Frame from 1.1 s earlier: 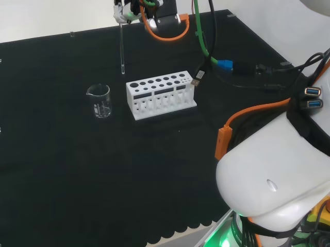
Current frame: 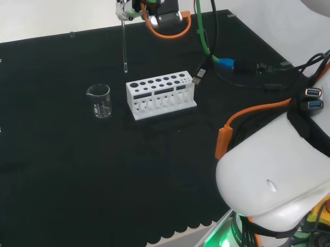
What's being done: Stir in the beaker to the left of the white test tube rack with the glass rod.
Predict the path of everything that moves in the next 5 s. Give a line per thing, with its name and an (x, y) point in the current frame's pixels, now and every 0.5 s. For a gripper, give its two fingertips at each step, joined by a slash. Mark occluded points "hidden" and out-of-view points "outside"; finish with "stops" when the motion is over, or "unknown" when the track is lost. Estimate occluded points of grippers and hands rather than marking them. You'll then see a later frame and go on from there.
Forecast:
glass rod: (123, 36) (114, 35) (102, 41) (97, 47) (93, 52) (91, 53) (94, 56) (96, 67) (95, 74) (90, 73) (94, 69)
black gripper with white padded fingertips: (121, 17)/(125, 14) (111, 16)/(115, 13) (98, 21)/(102, 17) (93, 28)/(97, 25) (88, 32)/(93, 29) (87, 34)/(91, 31) (90, 37)/(94, 34) (92, 49)/(96, 46) (90, 57)/(94, 54) (85, 55)/(89, 52) (90, 51)/(94, 48)

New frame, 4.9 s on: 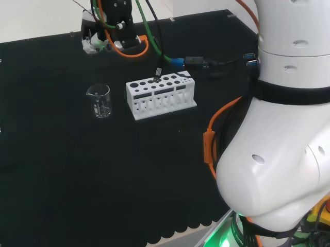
glass rod: (92, 69) (100, 69) (97, 75) (91, 73) (95, 69) (102, 72) (99, 76) (91, 75) (93, 72) (101, 71) (100, 75)
black gripper with white padded fingertips: (88, 51)/(92, 48) (96, 52)/(100, 48) (93, 58)/(97, 55) (86, 56)/(90, 53) (90, 51)/(94, 48) (98, 54)/(102, 51) (95, 59)/(99, 56) (86, 58)/(90, 55) (88, 55)/(92, 52) (97, 54)/(101, 51) (96, 59)/(101, 56)

